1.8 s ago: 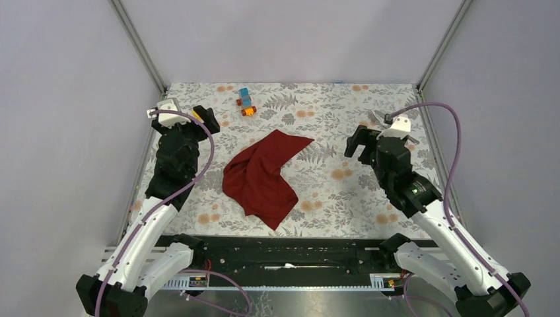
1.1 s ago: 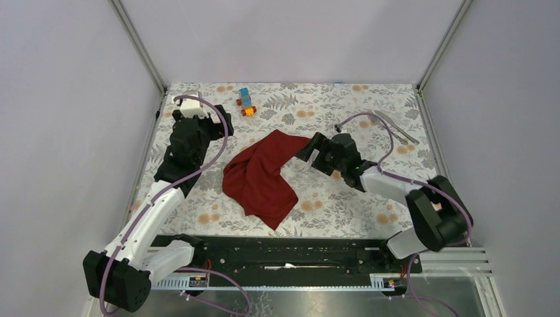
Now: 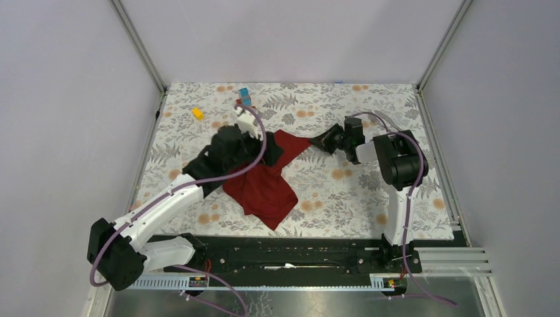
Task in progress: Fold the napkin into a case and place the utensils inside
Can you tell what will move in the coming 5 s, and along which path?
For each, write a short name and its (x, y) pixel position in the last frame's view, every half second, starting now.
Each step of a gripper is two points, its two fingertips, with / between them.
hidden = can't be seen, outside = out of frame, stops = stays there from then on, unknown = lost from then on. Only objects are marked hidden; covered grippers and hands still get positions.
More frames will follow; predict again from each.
dark red napkin: (263, 178) (265, 176) (265, 176) (273, 168) (292, 170) (309, 181) (306, 188) stops
robot's left gripper: (263, 144)/(283, 151) (276, 206)/(290, 212) (268, 207)/(280, 211) (273, 210)/(274, 210) (277, 173)/(277, 173) (287, 218)/(288, 219) (288, 215)/(298, 221) (285, 217)/(292, 221) (283, 213)/(283, 213) stops
robot's right gripper: (309, 141)/(309, 141) (311, 141)/(311, 141) (311, 144)/(311, 144) (311, 145)/(311, 145) (335, 117)/(335, 117) (337, 134)/(337, 134) stops

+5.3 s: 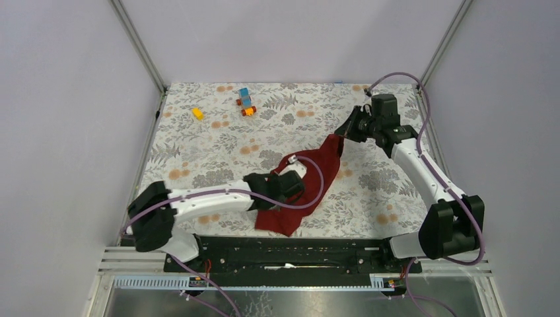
dark red napkin: (301, 187) (307, 183) (311, 185) (316, 186) (317, 180) (300, 173) (300, 173) (301, 172) stops
robot's left gripper: (274, 196)/(274, 196) (267, 151)/(267, 151) (259, 160)/(259, 160) (229, 150)/(229, 150) (255, 106)/(255, 106) (242, 105)/(262, 107) (224, 185)/(246, 178) (234, 199)/(251, 189) (270, 175)/(284, 173) (247, 182)/(264, 178) (249, 203)/(262, 200)
robot's right gripper: (335, 132)/(335, 132) (355, 109)/(355, 109) (353, 116)/(353, 116) (407, 147)/(407, 147) (371, 99)/(371, 99) (349, 106)/(366, 110) (314, 166)/(332, 170) (318, 168)/(336, 172) (318, 167)/(336, 171) (316, 169)/(334, 172) (317, 173)/(334, 175)

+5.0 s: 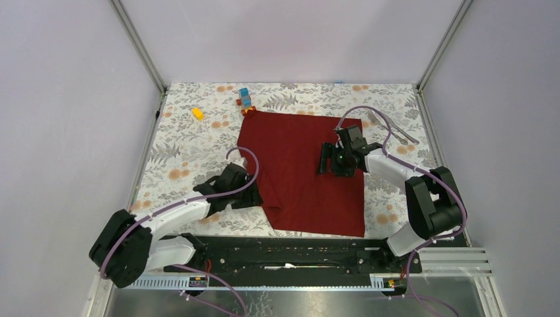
blue and orange toy block car: (246, 102) (246, 102) (246, 102) (246, 102) (246, 102) (246, 102) (246, 102) (245, 101) (244, 97) (242, 94) (242, 92)
robot's left gripper: (250, 203)/(262, 201) (260, 202)/(260, 202) (225, 194)/(226, 193) (207, 182)/(225, 167) (251, 172)/(273, 167) (260, 186)/(280, 181) (271, 189)/(292, 184) (254, 155)/(272, 145) (257, 127)/(272, 116) (252, 112)/(266, 101) (243, 134)/(259, 122)
robot's right gripper: (317, 173)/(334, 175) (317, 173)/(334, 175) (317, 173)/(334, 175) (322, 159)/(341, 163) (336, 141)/(353, 147) (342, 135)/(358, 142) (347, 135)/(364, 140) (321, 140)/(342, 142) (316, 152)/(336, 155) (328, 145)/(349, 150) (336, 171)/(358, 179)

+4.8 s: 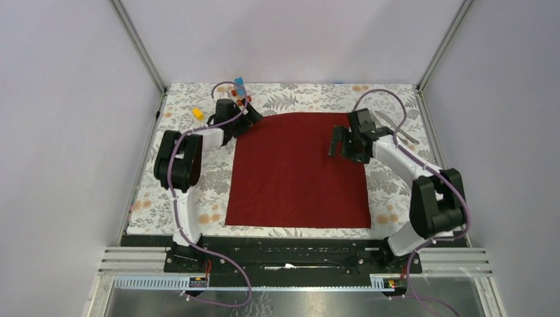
dark red napkin: (299, 171) (299, 171) (299, 171) (299, 171) (299, 171) (299, 172) (299, 172) (299, 172) (301, 173) (298, 180) (291, 186)
robot's left gripper: (247, 127)/(262, 116) (238, 134)/(253, 121) (229, 167)/(245, 154) (218, 195)/(234, 179) (217, 222)/(234, 208) (219, 232)/(231, 220) (222, 227)/(234, 214) (226, 225)/(234, 217) (232, 206)/(232, 206) (200, 144)/(200, 144) (225, 91)/(225, 91)
robot's right gripper: (330, 156)/(352, 160) (349, 193)/(366, 203) (364, 217)/(375, 226) (362, 218)/(371, 226) (365, 221)/(366, 222) (365, 221)/(365, 221) (365, 221)/(365, 221) (365, 221)/(365, 221) (358, 207)/(358, 207) (397, 168)/(397, 168) (367, 107)/(367, 107)

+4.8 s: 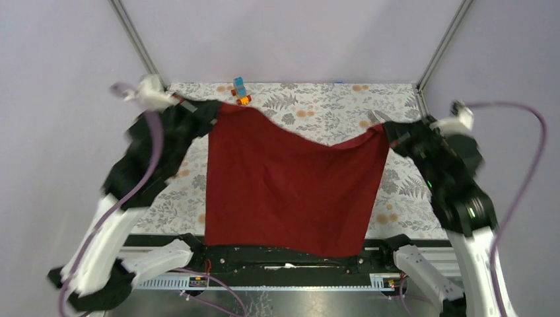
dark red napkin: (290, 188) (292, 180) (292, 174) (293, 181) (293, 188) stops
robot's left gripper: (219, 100)/(219, 100) (230, 121)/(230, 121) (237, 133)/(237, 133) (233, 181)/(233, 181) (226, 194)/(226, 194) (225, 208)/(225, 208) (227, 216)/(227, 216) (230, 211)/(230, 211) (218, 216)/(226, 206) (231, 191)/(242, 178) (242, 170)/(251, 159)
robot's right gripper: (385, 122)/(385, 122) (349, 123)/(349, 123) (341, 130)/(341, 130) (349, 179)/(349, 179) (356, 197)/(356, 197) (360, 212)/(360, 212) (359, 215)/(359, 215) (358, 215)/(358, 215) (360, 209)/(366, 214) (341, 189)/(358, 201) (335, 166)/(344, 172)

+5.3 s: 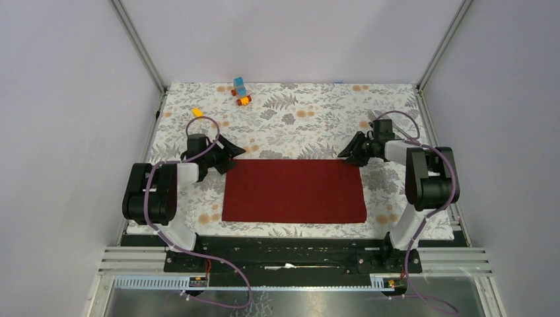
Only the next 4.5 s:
dark red napkin: (294, 191) (294, 186) (295, 181) (295, 181) (296, 181) (296, 181) (296, 181) (296, 181) (302, 181) (316, 180)
robot's left gripper: (236, 162)/(244, 150) (231, 155)/(238, 141) (240, 135)/(252, 123) (270, 153)/(278, 140) (237, 152)/(243, 138) (224, 136)/(236, 123) (237, 155)/(251, 156) (241, 171)/(253, 175) stops
robot's right gripper: (339, 156)/(345, 161) (339, 145)/(346, 152) (319, 133)/(335, 141) (302, 145)/(311, 156) (344, 137)/(350, 151) (353, 134)/(373, 143) (349, 176)/(369, 179) (351, 179)/(365, 182) (358, 182)/(358, 182) (387, 174)/(387, 174)

